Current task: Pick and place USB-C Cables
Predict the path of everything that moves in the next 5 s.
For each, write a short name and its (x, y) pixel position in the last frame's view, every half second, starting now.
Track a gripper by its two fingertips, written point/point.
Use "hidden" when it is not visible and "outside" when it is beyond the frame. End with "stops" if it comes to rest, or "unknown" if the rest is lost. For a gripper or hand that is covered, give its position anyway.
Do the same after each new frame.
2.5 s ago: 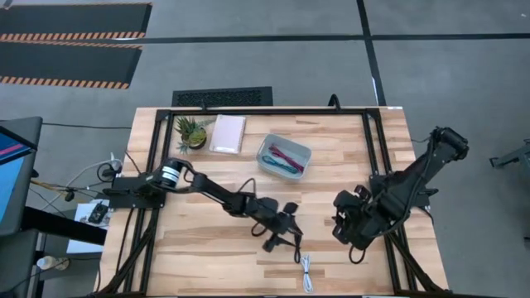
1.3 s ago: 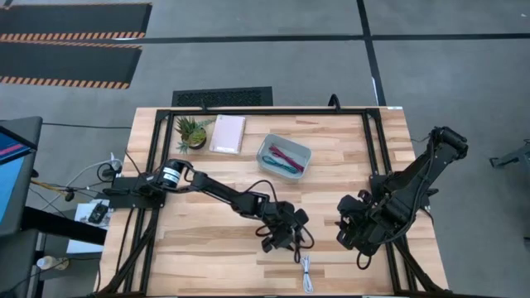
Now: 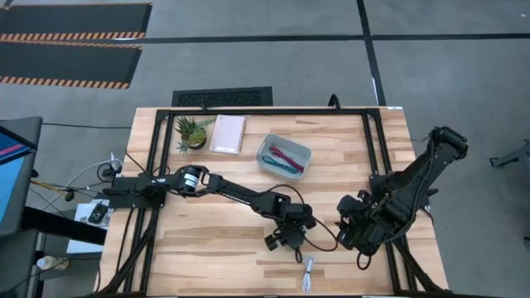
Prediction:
black coiled cable: (298, 249) (292, 235) (286, 222) (272, 199) (251, 173) (246, 155) (246, 122) (260, 129) (260, 134) (255, 137) (255, 142)
robot's left gripper: (298, 243)/(292, 246) (296, 241)/(295, 241) (282, 224)/(282, 224) (269, 198)/(269, 198) (246, 174)/(246, 174) (245, 155)/(245, 155) (243, 118)/(243, 118) (265, 130)/(265, 130) (256, 135)/(256, 135) (253, 134)/(253, 134) (255, 141)/(255, 141)
robot's right gripper: (336, 223)/(341, 213) (334, 221)/(340, 211) (334, 220)/(339, 211) (334, 220)/(339, 211) (325, 207)/(331, 198) (301, 170)/(309, 162) (297, 125)/(300, 116) (279, 142)/(283, 129) (260, 142)/(262, 130) stops

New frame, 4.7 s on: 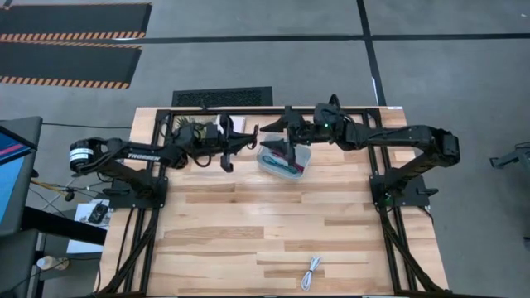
black coiled cable: (253, 137) (256, 142) (256, 142) (256, 141) (256, 140) (260, 141) (267, 146) (275, 152) hidden hidden (282, 165)
robot's left gripper: (254, 136)/(254, 136) (256, 142)/(256, 142) (256, 142)/(256, 142) (256, 141)/(256, 141) (257, 142)/(257, 142) (257, 142)/(258, 145) (252, 156)/(254, 165) (236, 154)/(238, 162) (228, 156)/(231, 163) stops
robot's right gripper: (260, 144)/(260, 130) (259, 144)/(259, 131) (258, 140)/(260, 125) (257, 135)/(259, 124) (253, 135)/(253, 133) (261, 124)/(261, 124) (290, 129)/(290, 129) (292, 145)/(292, 145) (285, 162)/(285, 161) (281, 163)/(285, 159) (274, 157)/(280, 150)

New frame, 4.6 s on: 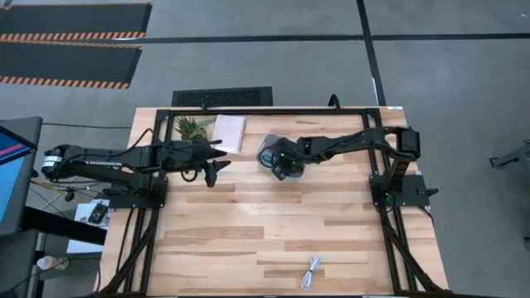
robot's left gripper: (227, 154)/(231, 161) (225, 154)/(229, 161) (231, 159)/(235, 166) (239, 171)/(241, 179) (232, 166)/(234, 174) (232, 171)/(231, 179) (229, 160)/(229, 168) (237, 173)/(236, 182) (254, 194)/(253, 203) (259, 198)/(258, 207) (259, 195)/(258, 205)
robot's right gripper: (280, 163)/(285, 158) (271, 153)/(276, 145) (304, 121)/(308, 112) (324, 121)/(327, 113) (320, 128)/(323, 119) (317, 151)/(320, 143) (308, 172)/(308, 161) (315, 204)/(314, 194) (315, 243)/(316, 232) (315, 262)/(316, 252) (310, 268)/(310, 256)

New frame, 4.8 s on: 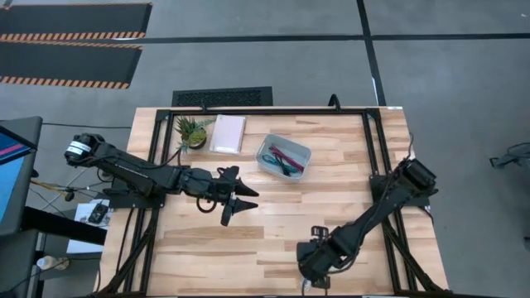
robot's left gripper: (259, 196)/(258, 205) (259, 194)/(258, 204) (258, 196)/(256, 212) (257, 196)/(256, 212) (261, 199)/(261, 214) (279, 211)/(280, 227) (302, 234)/(302, 251) (308, 256)/(309, 273) (310, 252)/(312, 269) stops
robot's right gripper: (312, 268)/(312, 257) (310, 269)/(309, 256) (305, 268)/(304, 255) (299, 267)/(298, 254) (296, 278)/(294, 265) outside/(305, 285) (319, 292)/(318, 277) (318, 290)/(318, 274) stops

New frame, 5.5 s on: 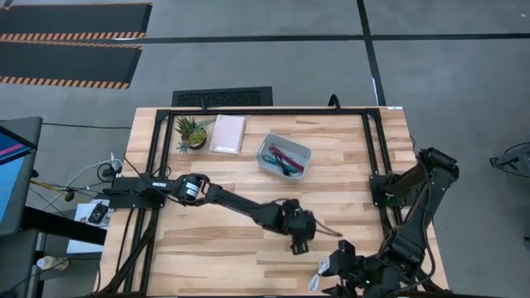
white coiled cable: (319, 275) (317, 276) hidden hidden hidden hidden (283, 220) (283, 219) (274, 221) (230, 188) (214, 177)
robot's left gripper: (303, 225)/(306, 235) (317, 269)/(315, 282) (327, 280)/(321, 292) (320, 273)/(315, 283) (301, 227)/(298, 237) (283, 202)/(286, 212) (281, 214)/(286, 223) (276, 216)/(281, 224) (274, 227)/(274, 227) (225, 184)/(225, 184) (208, 179)/(208, 179)
robot's right gripper: (323, 293)/(323, 277) outside/(333, 282) (332, 296)/(331, 280) (331, 295)/(331, 278) (331, 293)/(332, 276) (334, 289)/(334, 272) (336, 292)/(336, 275) (333, 288)/(333, 271) (324, 271)/(326, 255) (308, 228)/(313, 212) (290, 173)/(293, 158)

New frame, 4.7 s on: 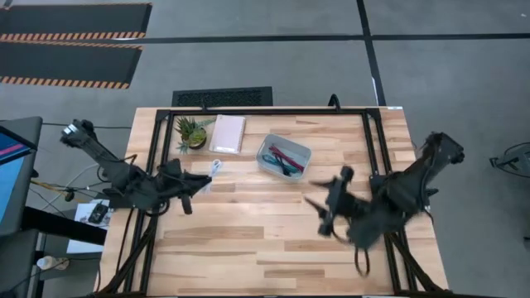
white coiled cable: (212, 175) (216, 178) (220, 180) (227, 181) (237, 182) (243, 183) (245, 172) (262, 158) hidden hidden (286, 164)
robot's left gripper: (211, 178)/(211, 178) (208, 179)/(208, 180) (221, 182)/(221, 183) (226, 183)/(226, 184) (240, 184)/(240, 185) (243, 186)/(243, 187) (243, 178)/(244, 183) (238, 176)/(241, 187) (226, 170)/(229, 180) (224, 168)/(227, 177) (223, 165)/(227, 174)
robot's right gripper: (303, 199)/(310, 184) (275, 166)/(276, 153) (243, 177)/(243, 163) (235, 181)/(235, 164) (235, 181)/(235, 164) (235, 180)/(235, 176) (237, 165)/(237, 164) (249, 147)/(249, 146) (272, 154)/(272, 153) (282, 159)/(282, 159) (278, 160)/(282, 150)

